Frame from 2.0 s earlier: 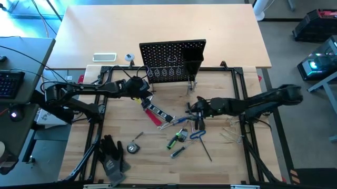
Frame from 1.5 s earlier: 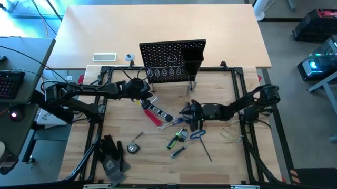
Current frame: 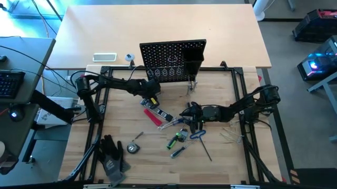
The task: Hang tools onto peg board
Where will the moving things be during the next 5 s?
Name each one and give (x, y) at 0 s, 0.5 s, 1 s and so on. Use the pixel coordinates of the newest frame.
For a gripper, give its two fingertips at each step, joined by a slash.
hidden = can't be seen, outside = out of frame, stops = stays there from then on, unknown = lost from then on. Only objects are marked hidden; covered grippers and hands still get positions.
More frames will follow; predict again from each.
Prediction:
small silver wrench: (156, 96) (160, 97) (163, 98) (160, 99) (153, 98) (151, 101) (163, 111) (167, 124) (177, 121) (179, 117) (180, 114)
robot's left gripper: (153, 99)/(154, 102) (156, 102)/(156, 102) (159, 101)/(160, 102) (151, 100)/(152, 101) (152, 96)/(152, 96) (149, 97)/(149, 97) (161, 111)/(161, 111) (164, 129)/(164, 129) (175, 123)/(175, 123) (176, 115)/(176, 115) (178, 111)/(178, 111)
robot's right gripper: (178, 120)/(179, 115) (178, 120)/(179, 115) (178, 119)/(179, 115) (178, 120)/(179, 115) (178, 121)/(179, 116) (178, 121)/(179, 116) (179, 127)/(180, 121) (181, 132)/(181, 125) (182, 124)/(182, 118) (179, 118)/(181, 112) (178, 113)/(181, 108)

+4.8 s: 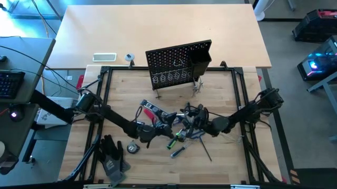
small silver wrench: (180, 115) (180, 113) (180, 110) (180, 110) (181, 110) (182, 112) (183, 115) (180, 122) (178, 129) (178, 132) (181, 130)
robot's left gripper: (177, 114)/(177, 114) (180, 108)/(180, 109) (180, 108)/(180, 108) (180, 109)/(181, 110) (180, 109)/(181, 111) (181, 111)/(183, 115) (182, 115)/(183, 122) (182, 123)/(180, 130) (179, 128)/(178, 131) (181, 133)/(179, 136) (180, 134)/(179, 135)
robot's right gripper: (178, 115)/(180, 109) (178, 111)/(181, 106) (178, 106)/(179, 105) (178, 106)/(179, 105) (178, 107)/(178, 106) (178, 109)/(179, 108) (180, 112)/(180, 111) (180, 125)/(180, 124) (181, 129)/(180, 127) stops

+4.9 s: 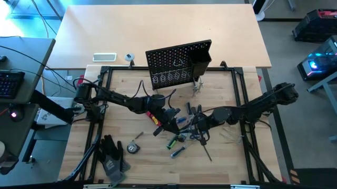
small silver wrench: (181, 131) (184, 127) (187, 123) (191, 119) (195, 113) (197, 108) (204, 109) (202, 105) (201, 102) (199, 100) (196, 101)
robot's left gripper: (180, 135)/(179, 135) (181, 133)/(181, 134) (183, 131)/(183, 131) (189, 122)/(189, 122) (194, 117)/(194, 117) (196, 111)/(196, 111) (200, 111)/(200, 111) (200, 111)/(200, 111) (199, 110)/(199, 110) (197, 106)/(197, 112) (195, 104)/(196, 109)
robot's right gripper: (180, 131)/(180, 129) (180, 130)/(180, 128) (180, 129)/(179, 124) (192, 121)/(193, 115) (196, 122)/(197, 117) (198, 113)/(199, 108) (198, 109)/(198, 106) (197, 108)/(197, 107) (197, 105)/(197, 105) (197, 101)/(197, 101) (198, 100)/(198, 100)

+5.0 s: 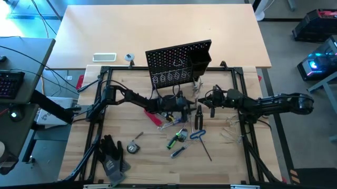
small silver wrench: (196, 101) (197, 104) (193, 109) (188, 111) (187, 112) (187, 112) (187, 112) (189, 107) (192, 100) (191, 97) (189, 94)
robot's left gripper: (195, 104)/(196, 109) (196, 104)/(197, 107) (193, 111)/(193, 114) (181, 117)/(181, 121) (177, 121)/(177, 124) (177, 118)/(177, 122) (178, 115)/(179, 118) (180, 106)/(181, 110) (186, 99)/(187, 102) (188, 93)/(190, 97) (189, 95)/(191, 99)
robot's right gripper: (198, 100)/(198, 100) (198, 103)/(198, 103) (196, 113)/(196, 109) (188, 114)/(188, 110) (188, 114)/(188, 112) (188, 114)/(188, 113) (189, 113)/(189, 113) (191, 109)/(191, 108) (195, 103)/(195, 102) (193, 98)/(194, 97) (190, 96)/(191, 95)

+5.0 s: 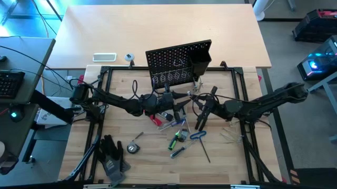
small silver wrench: (189, 94) (188, 95) (188, 95) (187, 96) (187, 101) (189, 104) (188, 103) (197, 98) (204, 97) (205, 96) (204, 94)
robot's left gripper: (189, 95)/(191, 99) (189, 89)/(192, 95) (191, 90)/(193, 95) (192, 94)/(192, 94) (194, 100)/(194, 100) (195, 106)/(195, 106) (194, 107)/(194, 108) (191, 105)/(191, 109) (191, 111)/(191, 116) (190, 112)/(189, 117) (190, 114)/(189, 119)
robot's right gripper: (190, 96)/(191, 95) (187, 96)/(187, 95) (187, 94)/(187, 93) (187, 95)/(188, 94) (187, 103)/(189, 100) (188, 110)/(188, 106) (187, 106)/(187, 106) (196, 101)/(196, 101) (202, 101)/(202, 101) (203, 99)/(203, 99) (200, 98)/(200, 98)

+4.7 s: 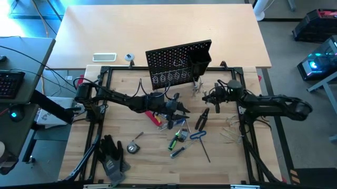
small silver wrench: (205, 95) (204, 93) (203, 92) (201, 92) (199, 93) (197, 93) (196, 89) stops
robot's left gripper: (190, 113)/(189, 117) (190, 114)/(189, 119) (190, 114)/(189, 119) (189, 115)/(189, 119) (189, 115)/(188, 119) (189, 115)/(188, 120) (189, 115)/(189, 119) (189, 115)/(189, 120) (189, 115)/(189, 120) (186, 120)/(185, 124) (178, 130)/(177, 134)
robot's right gripper: (202, 99)/(202, 98) (200, 97)/(200, 97) (201, 97)/(201, 97) (198, 100)/(198, 100) (195, 100)/(195, 99) (195, 97)/(195, 97) (194, 93)/(194, 93) (195, 90)/(195, 90) (195, 91)/(195, 89) (195, 93)/(196, 89) (198, 95)/(199, 91)

